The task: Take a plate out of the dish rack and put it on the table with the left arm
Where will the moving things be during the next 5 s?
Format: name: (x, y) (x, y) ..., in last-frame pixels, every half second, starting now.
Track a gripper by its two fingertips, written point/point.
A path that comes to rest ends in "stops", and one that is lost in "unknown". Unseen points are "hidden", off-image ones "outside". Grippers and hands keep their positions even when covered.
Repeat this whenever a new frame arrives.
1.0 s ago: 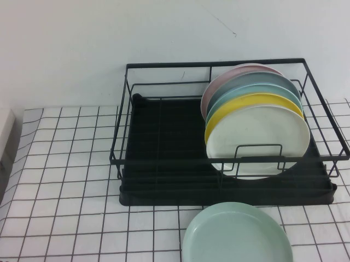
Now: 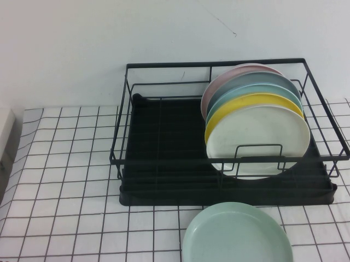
white plate: (258, 142) (258, 142) (258, 142) (258, 142) (258, 142) (258, 142) (258, 142) (258, 142) (257, 139) (289, 102) (300, 105)
robot's left gripper: outside outside outside outside outside (59, 121)/(59, 121) (194, 105)/(194, 105) (227, 109)/(236, 128) (226, 120)/(227, 122) (224, 35)/(226, 37) (246, 139)/(248, 141)

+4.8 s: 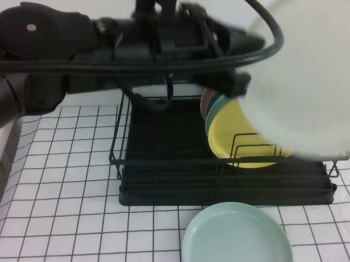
white plate: (314, 75) (278, 150) (243, 224) (239, 245) stops
robot's left gripper: (259, 51)/(261, 53) (205, 198)/(207, 199) (194, 216)/(201, 219) (192, 192)/(198, 195) (131, 107)/(131, 107) (85, 117)/(85, 117) (37, 109)/(37, 109) outside outside outside outside

